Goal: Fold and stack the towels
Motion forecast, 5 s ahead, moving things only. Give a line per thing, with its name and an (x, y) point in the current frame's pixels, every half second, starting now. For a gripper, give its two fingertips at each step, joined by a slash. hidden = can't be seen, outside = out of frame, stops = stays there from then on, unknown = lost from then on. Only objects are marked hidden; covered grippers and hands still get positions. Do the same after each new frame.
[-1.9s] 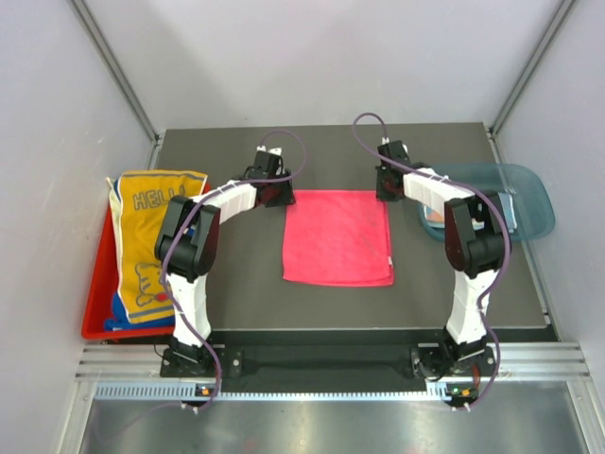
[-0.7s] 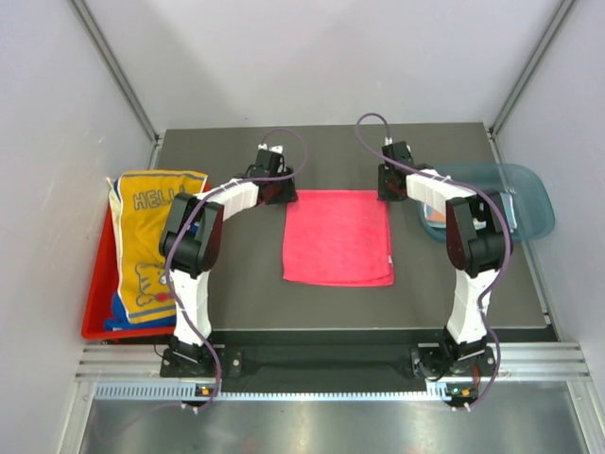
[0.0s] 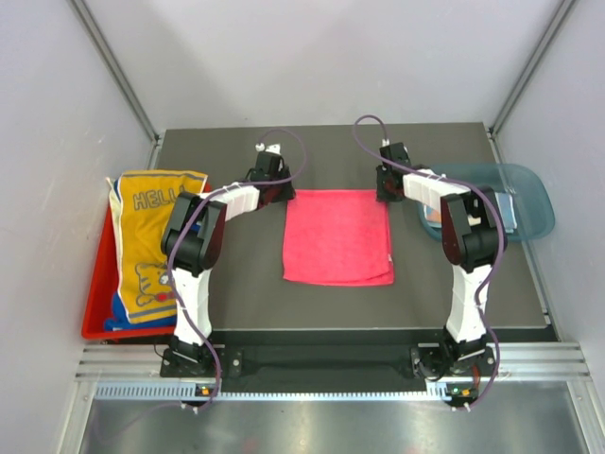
pink towel: (337, 237) (337, 236) (334, 232) (330, 223) (330, 227) (331, 237) (331, 242) stops
robot's left gripper: (286, 195)/(294, 194) (290, 195)/(290, 195) (285, 189)/(285, 189) (283, 179)/(283, 179) (281, 187)/(281, 187) (284, 210)/(284, 210) (280, 218)/(280, 218) (279, 229)/(279, 229) (279, 238)/(279, 237) (270, 236)/(280, 234) (283, 221)/(292, 220)
robot's right gripper: (381, 199)/(387, 199) (380, 198)/(382, 198) (377, 194)/(377, 194) (374, 185)/(374, 185) (381, 190)/(381, 190) (386, 221)/(386, 221) (385, 230)/(385, 230) (382, 238)/(382, 238) (381, 244)/(383, 245) (383, 242)/(394, 243) (376, 222)/(387, 223)

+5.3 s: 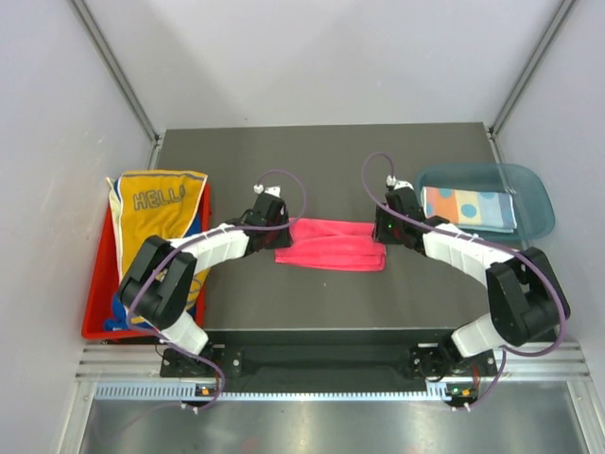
pink towel: (331, 244) (331, 244) (331, 244) (331, 244) (330, 245) (330, 245) (330, 245) (330, 245) (330, 245) (331, 245) (344, 238)
robot's left gripper: (282, 241)/(291, 240) (280, 246)/(288, 245) (279, 252)/(287, 252) (277, 266)/(283, 265) (277, 228)/(287, 227) (282, 232)/(290, 231) (282, 245)/(288, 245) (281, 245)/(289, 244) (281, 225)/(289, 224) (276, 218)/(285, 217) (273, 223)/(282, 222)
robot's right gripper: (374, 234)/(383, 235) (377, 244)/(385, 245) (377, 252)/(385, 252) (374, 233)/(382, 233) (373, 235)/(383, 235) (376, 235)/(388, 235) (383, 225)/(385, 225) (378, 228)/(395, 228) (377, 240)/(393, 240) (370, 244)/(384, 245) (375, 245)/(376, 245)

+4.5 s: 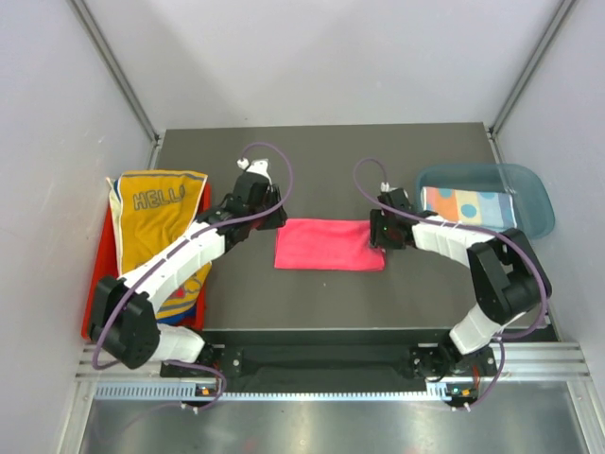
pink towel: (330, 245) (343, 239) (356, 232) (368, 226) (403, 212) (426, 206) (441, 204) (456, 202) (465, 205) (472, 207) (474, 208)
robot's left gripper: (276, 218)/(286, 217) (274, 223)/(282, 223) (266, 226)/(274, 226) (259, 234)/(268, 235) (254, 252)/(263, 253) (250, 255)/(260, 257) stops
robot's right gripper: (371, 245)/(385, 245) (373, 245)/(374, 245) (392, 217)/(393, 217) (408, 197)/(409, 197) (450, 191)/(451, 191) (476, 195)/(477, 195) (495, 191)/(496, 191) (502, 195)/(503, 195) (503, 200)/(504, 200) (514, 200)/(515, 200) (503, 197)/(527, 200)

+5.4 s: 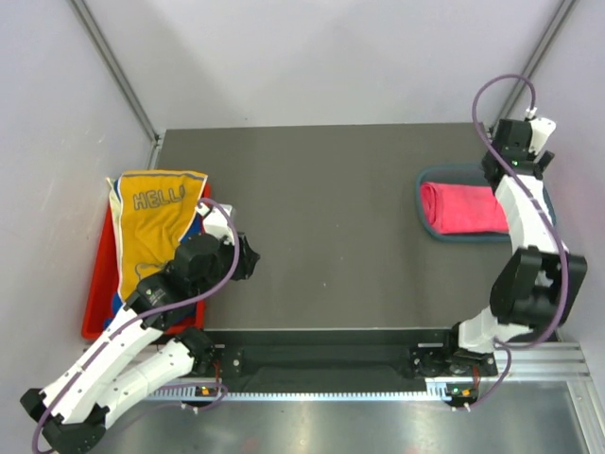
yellow HELLO tiger towel: (161, 244) (161, 244) (161, 244) (161, 244) (180, 227) (254, 217) (314, 259) (330, 283) stops
robot's left gripper: (246, 253)/(258, 255) (211, 238)/(234, 232) (195, 270)/(215, 256) (198, 274)/(210, 265) (210, 233)/(210, 233) (297, 197)/(297, 197) (368, 294)/(368, 294) (342, 286)/(356, 290) (261, 227)/(274, 221) (267, 225)/(282, 220) (272, 225)/(274, 225)
robot's right gripper: (497, 167)/(524, 181) (378, 203)/(404, 207) (365, 218)/(390, 220) (366, 220)/(390, 221) (366, 219)/(390, 220) (370, 196)/(397, 197) (384, 195)/(410, 199) (355, 217)/(376, 216) (331, 228)/(350, 225) (331, 232)/(346, 230) (331, 231)/(344, 229)

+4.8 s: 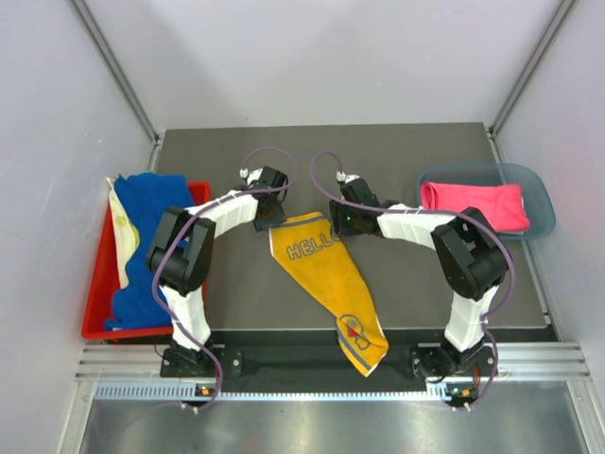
yellow HELLO tiger towel: (331, 286) (332, 284) (330, 286) (327, 293) (327, 295) (327, 295) (327, 295) (328, 285) (330, 257) (334, 231) (337, 208)
robot's left gripper: (266, 227)/(278, 223) (276, 219)/(276, 219) (262, 217)/(262, 217) (249, 260)/(249, 260) (246, 260)/(246, 260) (247, 264)/(247, 264) (247, 263)/(247, 263) (250, 255)/(250, 255) (265, 177)/(265, 177) (275, 151)/(275, 151) (285, 131)/(285, 131)
robot's right gripper: (332, 232)/(345, 230) (332, 228)/(338, 227) (324, 218)/(339, 216) (297, 243)/(314, 238) (292, 240)/(307, 234) (297, 238)/(308, 234) (294, 240)/(301, 236) (308, 236)/(308, 236) (348, 165)/(349, 165) (366, 147)/(367, 147) (376, 124)/(376, 124)

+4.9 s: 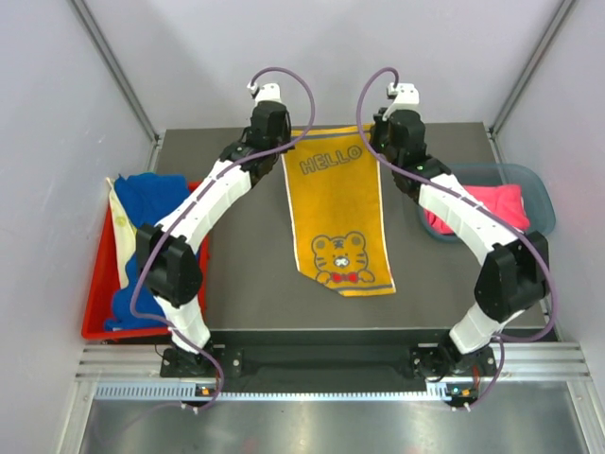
yellow HELLO tiger towel: (337, 210) (341, 202) (342, 200) (344, 215) (341, 217) (336, 212) (329, 205) (327, 210) (326, 221) (325, 232) (325, 235)
robot's left gripper: (280, 136)/(280, 136) (293, 124)/(293, 124) (296, 125)/(296, 125) (298, 162)/(298, 162) (276, 171)/(276, 171) (268, 158)/(268, 158) (267, 132)/(267, 132) (283, 119)/(283, 119) (287, 152)/(287, 152) (283, 190)/(283, 190) (285, 210)/(285, 210)
robot's right gripper: (374, 128)/(374, 128) (378, 122)/(378, 122) (382, 127)/(383, 127) (394, 155)/(394, 155) (401, 170)/(401, 170) (401, 150)/(402, 150) (378, 132)/(378, 132) (368, 124)/(368, 125) (369, 156)/(369, 156) (364, 194)/(365, 194) (363, 215)/(364, 215)

